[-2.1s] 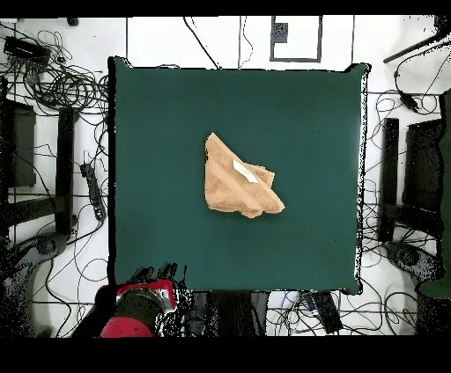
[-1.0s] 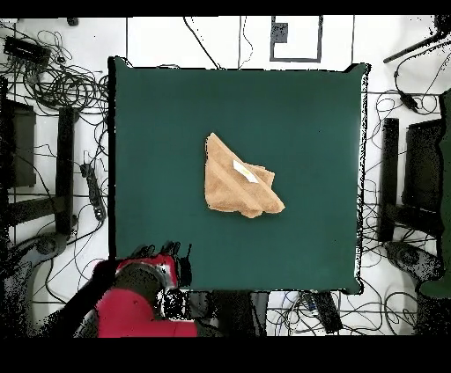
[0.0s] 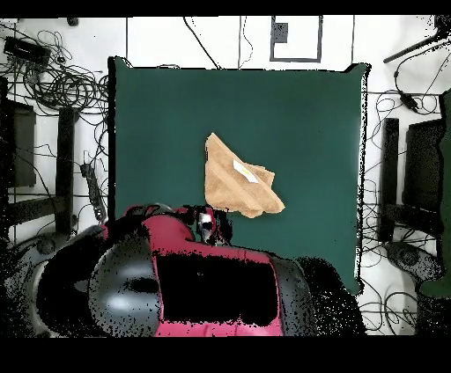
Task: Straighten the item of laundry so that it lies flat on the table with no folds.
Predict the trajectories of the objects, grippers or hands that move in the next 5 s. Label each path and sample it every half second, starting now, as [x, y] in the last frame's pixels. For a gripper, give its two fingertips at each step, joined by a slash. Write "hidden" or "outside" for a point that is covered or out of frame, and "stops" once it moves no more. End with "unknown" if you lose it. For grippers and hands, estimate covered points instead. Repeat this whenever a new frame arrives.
robot gripper: [180, 214]/[199, 214] [184, 204]/[202, 204] [185, 198]/[203, 198] [187, 186]/[206, 186] [200, 172]/[218, 173] [207, 162]/[225, 163] [209, 153]/[227, 155] [208, 142]/[227, 144] [208, 137]/[226, 139] [210, 129]/[228, 130] [211, 119]/[229, 120]

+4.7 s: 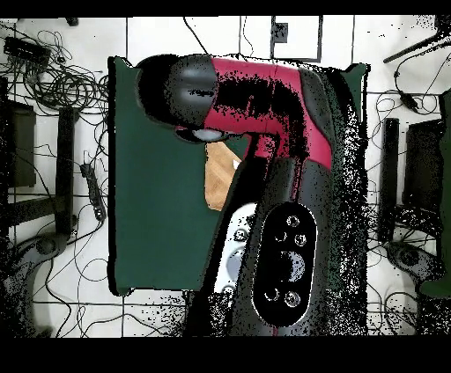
robot gripper: [211, 124]/[229, 125] [211, 115]/[229, 116] [203, 108]/[221, 110] [208, 104]/[226, 105] [212, 102]/[230, 103] [213, 98]/[231, 100] [214, 87]/[232, 89] [221, 81]/[239, 82] [228, 80]/[246, 82] [233, 82]/[251, 84] [237, 84]/[255, 86]

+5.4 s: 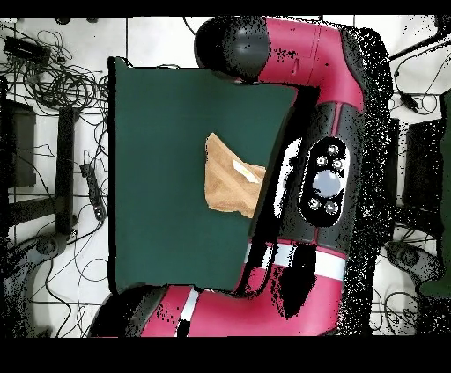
robot gripper: [238, 84]/[256, 87] [240, 85]/[258, 88] [241, 88]/[259, 90] [241, 91]/[259, 94] [240, 97]/[258, 100] [238, 101]/[256, 103] [227, 100]/[246, 102] [219, 98]/[237, 100] [222, 99]/[240, 101] [230, 102]/[249, 105] [231, 105]/[249, 107]

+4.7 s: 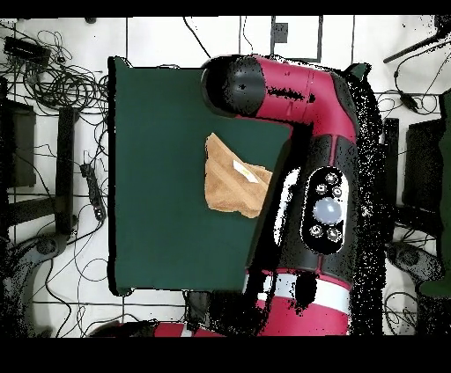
robot gripper: [233, 103]/[252, 106] [230, 106]/[248, 108] [223, 111]/[241, 113] [218, 116]/[235, 117] [217, 119]/[234, 120] [218, 121]/[235, 122] [219, 123]/[237, 125] stops

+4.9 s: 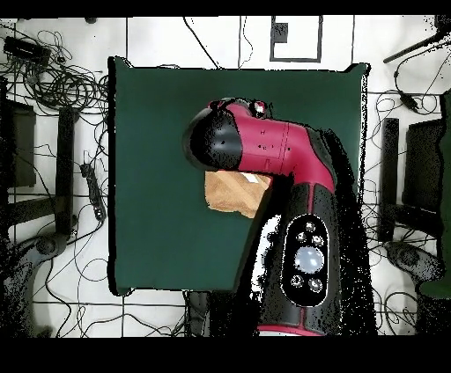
robot gripper: [220, 123]/[238, 125] [218, 125]/[236, 127] [213, 127]/[231, 128] [211, 127]/[229, 129] [212, 128]/[230, 129] [214, 129]/[232, 130] [215, 129]/[233, 130] [216, 131]/[233, 133] [217, 134]/[234, 136] [216, 138]/[231, 140] [210, 142]/[225, 143]

